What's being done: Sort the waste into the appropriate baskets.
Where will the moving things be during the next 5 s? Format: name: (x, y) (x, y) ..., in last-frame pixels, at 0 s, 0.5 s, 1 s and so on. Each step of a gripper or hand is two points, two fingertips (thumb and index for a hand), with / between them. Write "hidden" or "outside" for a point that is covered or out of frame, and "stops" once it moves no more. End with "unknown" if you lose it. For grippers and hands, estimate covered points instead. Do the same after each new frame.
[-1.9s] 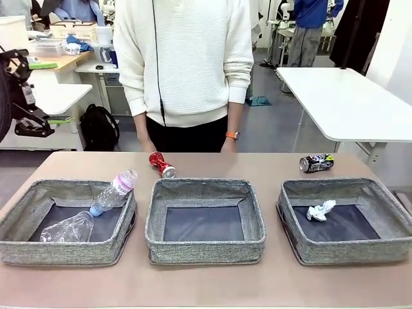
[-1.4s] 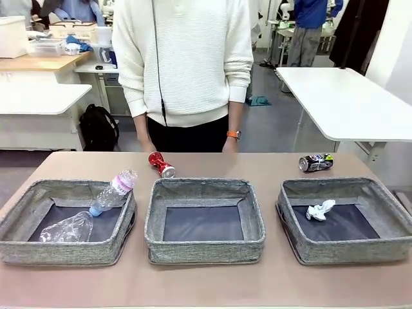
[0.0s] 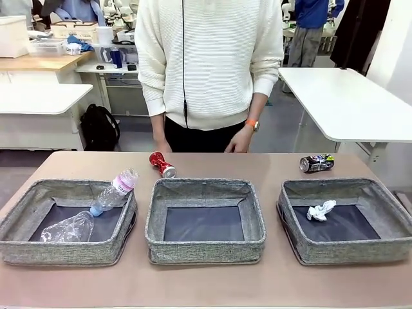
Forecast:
hand on the right: (226, 151)/(234, 156) (261, 130)/(274, 140) (271, 129)/(295, 143) (272, 129)/(297, 144) (271, 129)/(295, 144) stops
robot's right gripper: outside outside outside outside (383, 127)/(385, 134) (381, 106)/(380, 130) (377, 101)/(371, 126) (365, 115)/(368, 139) (328, 140)/(340, 155) (319, 153)/(330, 167) (312, 156)/(322, 170)

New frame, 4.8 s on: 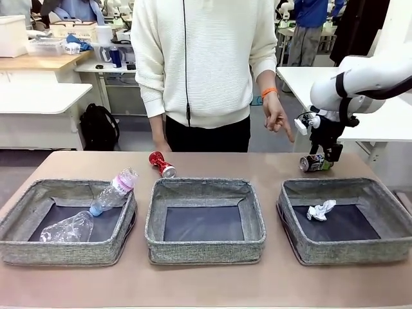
black drink can: (317, 163) (317, 163) (319, 166) (320, 167) (342, 139) (390, 113) (371, 113) (352, 113) (341, 113) (341, 113) (325, 107)
hand on the left: (171, 153)/(166, 160) (172, 153)/(167, 160) (172, 153)/(167, 160) (171, 153)/(166, 160) (169, 153)/(165, 160) (163, 151)/(158, 159) (158, 152)/(153, 159) (152, 152)/(148, 160) (151, 153)/(147, 160) (158, 152)/(153, 160) (165, 152)/(160, 160)
hand on the right: (270, 126)/(293, 142) (270, 126)/(294, 142) (271, 126)/(294, 141) (270, 126)/(294, 141) (269, 126)/(292, 142) (243, 144)/(248, 147) (239, 147)/(244, 152) (235, 151)/(239, 157) (233, 153)/(238, 161) (237, 153)/(241, 161) (240, 153)/(244, 161)
robot's right gripper: (312, 156)/(323, 169) (315, 161)/(321, 169) (318, 163)/(324, 171) (319, 165)/(322, 169) (340, 141)/(342, 145) (394, 112)/(395, 119) (393, 111)/(394, 119) (347, 113)/(346, 119) (346, 112)/(344, 118) (345, 112)/(343, 117) (339, 107)/(336, 113)

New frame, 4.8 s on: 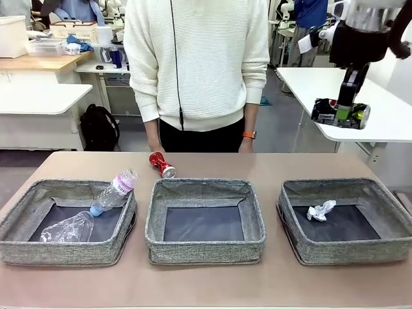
black drink can: (341, 114) (301, 97) (238, 91) (248, 48) (241, 37) (224, 49) (206, 61) stops
hand on the left: (164, 152)/(159, 160) (166, 152)/(161, 160) (168, 153)/(163, 160) (170, 153)/(165, 160) stops
hand on the right: (239, 153)/(243, 161) (241, 153)/(245, 161) (241, 153)/(245, 162) (243, 153)/(247, 162) (243, 153)/(248, 162) (244, 153)/(248, 162) (245, 153)/(248, 162) (237, 146)/(239, 153) (229, 138)/(229, 144) (221, 131)/(219, 135) (205, 144)/(214, 164)
robot's right gripper: (343, 112)/(340, 117) (306, 96)/(300, 102) (245, 88)/(233, 91) (256, 42)/(242, 50) (251, 32)/(236, 40) (216, 56)/(202, 62) stops

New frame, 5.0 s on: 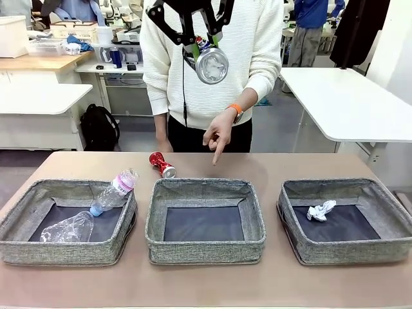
black drink can: (206, 61) (205, 65) (202, 104) (210, 185) (218, 200) (227, 215) (233, 224) (236, 224) stops
hand on the left: (173, 151)/(167, 159) (173, 151)/(168, 159) (173, 151)/(168, 159) (172, 151)/(167, 159) (172, 151)/(167, 159) (172, 151)/(166, 159) (169, 151)/(164, 159) (164, 152)/(159, 160) (163, 152)/(158, 160) (163, 152)/(158, 160) (167, 152)/(163, 159)
hand on the right: (205, 144)/(214, 164) (205, 144)/(214, 164) (205, 143)/(215, 164) (206, 143)/(215, 162) (205, 144)/(214, 158) (205, 145)/(213, 155) (212, 148)/(219, 155) (231, 152)/(236, 159) (235, 153)/(239, 160) (235, 153)/(240, 160) (239, 153)/(243, 160)
robot's right gripper: (215, 58)/(201, 63) (215, 58)/(201, 63) (203, 95)/(190, 99) (217, 188)/(208, 191) (230, 198)/(220, 199) (233, 196)/(215, 199) (235, 193)/(207, 197) (216, 182)/(187, 178) (247, 154)/(241, 119) (342, 147)/(358, 105) (357, 164)/(371, 126)

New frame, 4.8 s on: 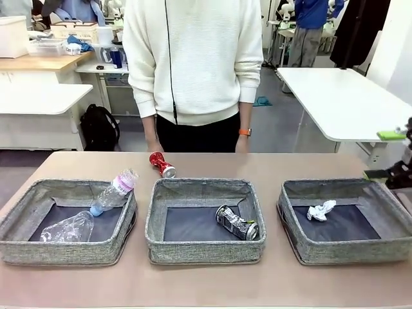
hand on the left: (163, 152)/(158, 160) (174, 152)/(169, 159) (180, 151)/(174, 158) (184, 138)/(181, 145) (188, 126)/(188, 132) (181, 122)/(167, 136) (180, 122)/(167, 138) stops
hand on the right: (236, 153)/(240, 160) (244, 153)/(248, 160) (248, 153)/(252, 161) (245, 153)/(250, 161) stops
robot's left gripper: outside outside outside outside outside outside outside (26, 84)/(11, 128) (137, 126)/(103, 145) (139, 121)/(105, 139) (163, 133)/(134, 142)
robot's right gripper: (366, 177)/(378, 139) (353, 159)/(367, 119) stops

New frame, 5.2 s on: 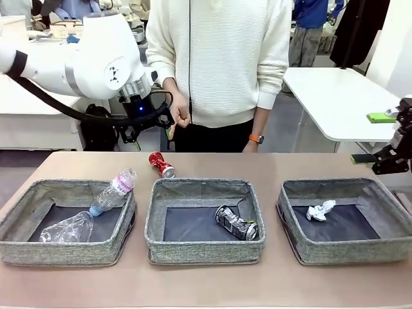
crushed red can: (162, 165) (162, 165) (162, 165) (162, 165) (162, 165) (162, 165) (164, 165) (164, 165) (142, 147) (120, 128) (122, 134)
hand on the left: (180, 122)/(170, 139) (181, 123)/(171, 140) (181, 124)/(171, 140) (181, 124)/(172, 139) (182, 125)/(173, 139) (182, 126)/(174, 140) (182, 126)/(174, 141) (181, 127)/(173, 140) (177, 135)/(170, 145) (174, 143)/(168, 151) (158, 151)/(153, 158)
hand on the right: (243, 153)/(248, 161) (243, 153)/(248, 161) (243, 153)/(248, 161) (242, 153)/(247, 161) (242, 153)/(247, 161) (243, 153)/(247, 161) (241, 153)/(247, 161) (240, 153)/(245, 161) (234, 153)/(239, 161) (228, 153)/(233, 160) (225, 153)/(230, 160)
robot's left gripper: (168, 138)/(141, 148) (173, 141)/(147, 151) (171, 147)/(148, 159) (175, 163)/(152, 174) (177, 163)/(155, 174) (175, 166)/(161, 172) (171, 166)/(159, 172) (170, 167)/(162, 170) (164, 167)/(155, 170) (136, 135)/(125, 138) (137, 139)/(125, 142)

